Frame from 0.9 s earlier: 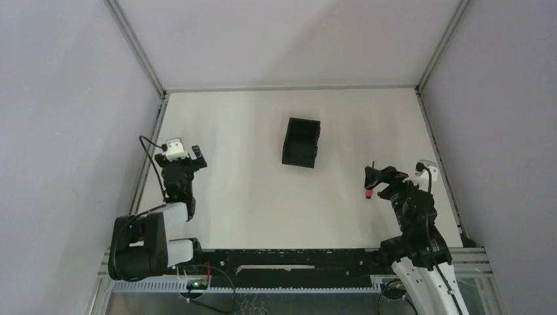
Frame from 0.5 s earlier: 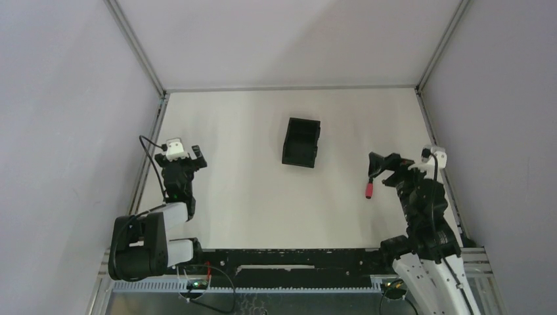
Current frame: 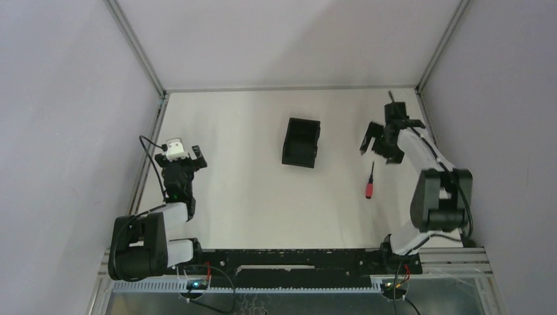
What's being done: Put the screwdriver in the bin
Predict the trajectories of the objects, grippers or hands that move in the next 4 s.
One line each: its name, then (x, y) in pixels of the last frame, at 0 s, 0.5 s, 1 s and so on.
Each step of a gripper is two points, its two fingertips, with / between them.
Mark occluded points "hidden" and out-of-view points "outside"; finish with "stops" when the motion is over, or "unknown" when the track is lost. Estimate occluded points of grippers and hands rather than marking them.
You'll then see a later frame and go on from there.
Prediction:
red-handled screwdriver: (370, 182) (367, 181) (379, 160) (356, 139) (317, 138) (301, 144) (302, 149) stops
right gripper: (362, 152)/(377, 154) (363, 174)/(370, 176) (376, 158)/(381, 160) (353, 136)/(358, 137) (313, 135)/(319, 135) (297, 142)/(302, 140) (294, 134)/(307, 132) (326, 142)/(340, 142) (346, 172)/(360, 175)

